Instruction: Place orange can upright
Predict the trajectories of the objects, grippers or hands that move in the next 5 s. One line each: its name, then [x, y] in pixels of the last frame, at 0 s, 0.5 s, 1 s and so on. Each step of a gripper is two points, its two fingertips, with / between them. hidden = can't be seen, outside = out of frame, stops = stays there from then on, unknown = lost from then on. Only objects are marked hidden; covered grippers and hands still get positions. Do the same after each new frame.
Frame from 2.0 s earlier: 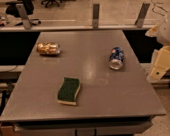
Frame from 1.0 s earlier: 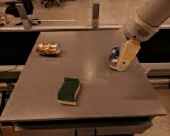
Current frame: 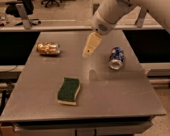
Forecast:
orange can: [48, 49] [48, 49] [48, 49] [48, 49] [48, 49] [48, 49] [48, 49] [49, 48] [52, 47] [57, 43] [59, 39]
robot gripper: [86, 56]/[92, 25] [74, 54]/[82, 26] [60, 53]/[70, 28] [49, 54]/[58, 31] [43, 56]/[52, 33] [40, 57]/[48, 35] [39, 58]/[45, 37] [41, 55]/[44, 43] [44, 53]/[47, 41] [49, 47]/[52, 36] [50, 41]/[54, 31]

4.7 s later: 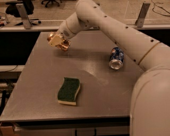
orange can: [59, 41] [59, 37] [59, 36] [60, 39] [61, 42] [62, 44] [63, 45] [66, 47] [68, 51] [70, 55] [72, 56]
robot gripper: [50, 45]/[54, 35] [50, 39]/[54, 30] [50, 38]/[54, 27] [51, 40]/[57, 30] [52, 42]/[58, 32] [52, 44]/[59, 34] [54, 44]/[61, 35] [56, 45]/[64, 36] [58, 49]/[67, 40] [60, 53]/[70, 45] [63, 55]/[73, 47]

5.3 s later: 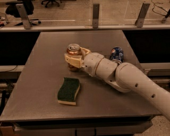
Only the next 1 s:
robot gripper: [65, 57]/[75, 48] [67, 60]/[83, 46] [71, 64]/[97, 41]

